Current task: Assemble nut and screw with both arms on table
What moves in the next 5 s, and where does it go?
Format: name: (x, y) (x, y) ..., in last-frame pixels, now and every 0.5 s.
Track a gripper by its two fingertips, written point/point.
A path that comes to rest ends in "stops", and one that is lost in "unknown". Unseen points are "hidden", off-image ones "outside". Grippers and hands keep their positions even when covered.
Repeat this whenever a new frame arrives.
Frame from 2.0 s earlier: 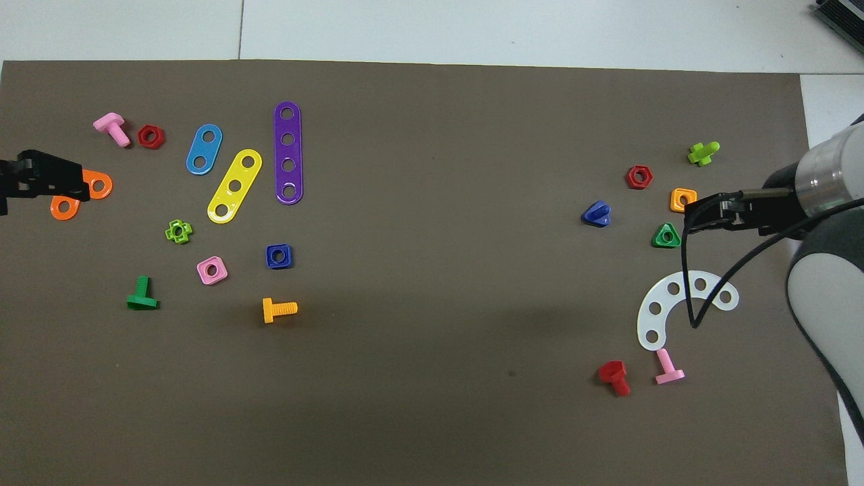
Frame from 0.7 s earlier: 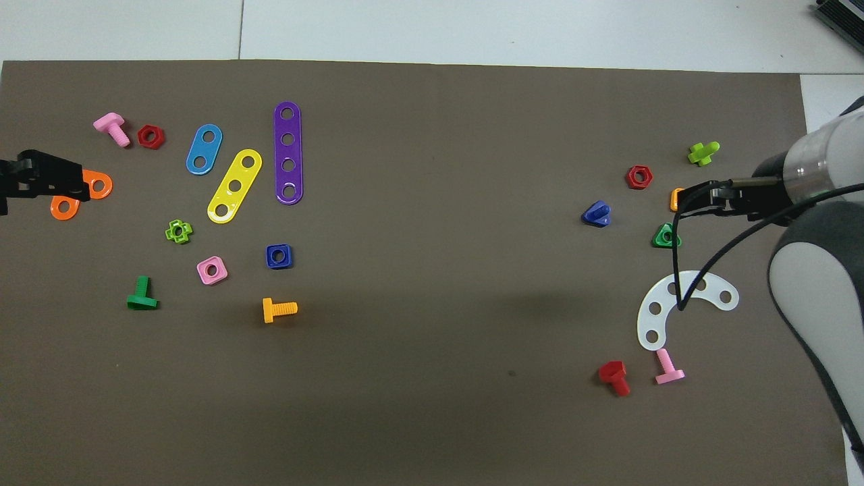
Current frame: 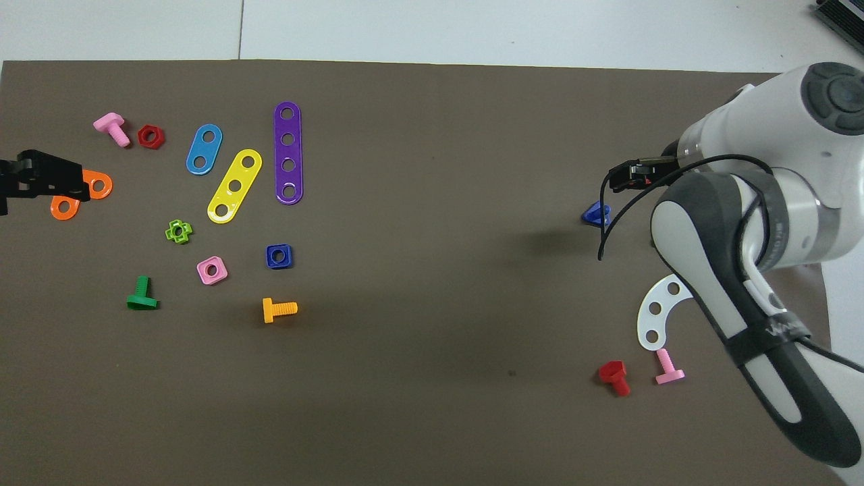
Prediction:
blue triangular-head screw: (597, 213) (597, 213) (597, 213) (588, 213) (555, 220) hidden hidden hidden hidden (414, 289) (414, 289)
robot's left gripper: (78, 191)/outside (78, 191)/outside (81, 191)/(3, 204) (119, 203)/(42, 207) (190, 204)/(122, 202) (258, 205)/(204, 204) (292, 226)/(245, 227) (305, 240)/(264, 241) (300, 240)/(260, 241) (295, 247)/(258, 247) (284, 251)/(261, 251)
robot's right gripper: (665, 185)/(613, 186) (628, 199)/(585, 200) (616, 209)/(578, 210) (603, 207)/(594, 208) (539, 220)/(529, 220) (474, 245)/(463, 244) (432, 275)/(422, 274) (427, 289)/(407, 285) (484, 260)/(434, 250) (581, 220)/(526, 212) (691, 203)/(632, 196)

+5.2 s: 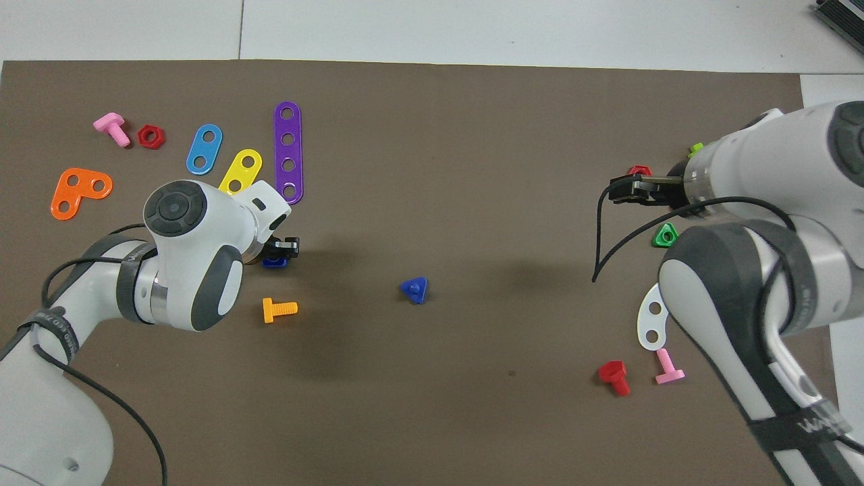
blue square nut: (275, 255) (286, 241) (339, 248) (377, 252) hidden hidden hidden hidden hidden hidden hidden
robot's left gripper: (284, 251)/(262, 251) (299, 235)/(275, 234) (366, 237)/(341, 236) (404, 262)/(380, 261) (424, 282)/(399, 280) (422, 289)/(398, 288) (426, 284)/(401, 284) (422, 289)/(399, 289) stops
robot's right gripper: (722, 201)/(659, 195) (758, 206)/(689, 199) (753, 219)/(684, 213) stops

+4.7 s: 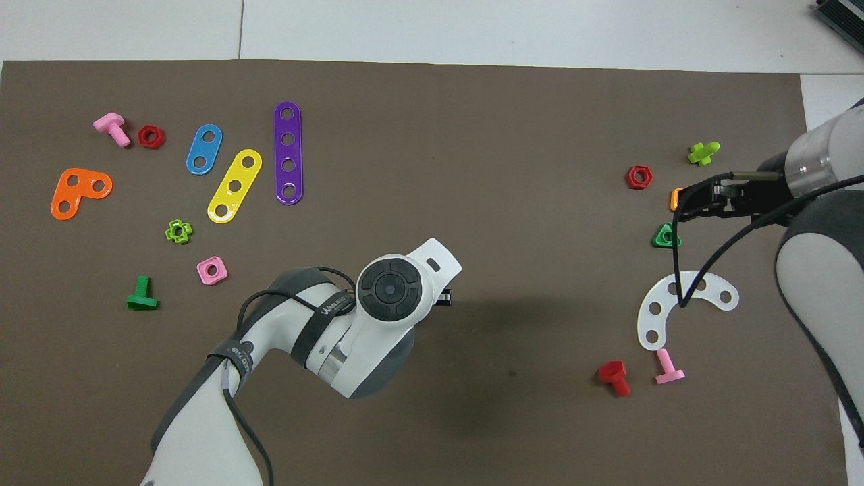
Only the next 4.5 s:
robot's left gripper: (424, 295)/(401, 294) (427, 295)/(398, 294) (436, 290)/(389, 289) (392, 231)/(341, 233) (304, 194)/(248, 197) (221, 209)/(158, 209) (184, 212)/(115, 214) (183, 202)/(113, 205) (181, 205)/(111, 208) (177, 207)/(105, 210)

